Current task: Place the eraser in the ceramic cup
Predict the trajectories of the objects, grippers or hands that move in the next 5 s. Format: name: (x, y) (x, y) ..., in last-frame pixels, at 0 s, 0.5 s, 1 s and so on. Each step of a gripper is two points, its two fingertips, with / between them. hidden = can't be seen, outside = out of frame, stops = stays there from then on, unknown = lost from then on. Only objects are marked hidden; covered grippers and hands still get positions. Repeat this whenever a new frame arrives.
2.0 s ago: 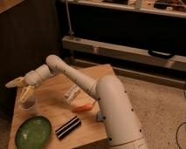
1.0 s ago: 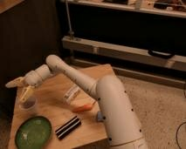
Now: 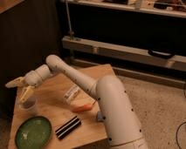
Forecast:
robot's right gripper: (16, 103)/(5, 87) (16, 103)/(5, 87) (22, 102)/(11, 85) (41, 102)/(27, 84) (42, 102)/(28, 84) (39, 106)/(24, 88) (50, 119)/(37, 98) (67, 127)/(55, 101) (73, 121)/(63, 97) (73, 121)/(63, 97) (76, 123)/(65, 102)

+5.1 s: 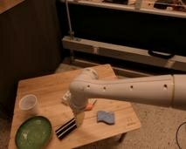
black and white striped eraser: (68, 128) (68, 128) (68, 128) (68, 128) (68, 128) (68, 128) (68, 128) (68, 128) (68, 128) (68, 128) (66, 125)
robot's right gripper: (77, 123)/(67, 102) (80, 124)/(68, 105) (74, 129)/(60, 112) (73, 131)/(60, 113) (70, 135)/(57, 117) (68, 138)/(55, 121) (65, 141)/(52, 124) (64, 141)/(50, 125) (67, 139)/(54, 123) (65, 139)/(56, 129) (60, 133)/(58, 131)

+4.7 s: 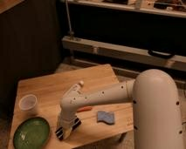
black and white striped eraser: (68, 128) (65, 122) (46, 105) (28, 93) (16, 95) (13, 102) (12, 104) (12, 105) (15, 105) (18, 104) (20, 103)
robot's right gripper: (62, 137)/(57, 131) (57, 127)/(55, 125) (40, 110)/(37, 107) (15, 95)/(13, 92) (4, 99)/(1, 96) (3, 107)/outside (1, 109)/outside (1, 110)/outside (5, 108)/(2, 105) (6, 108)/(4, 104) (14, 112)/(5, 98)

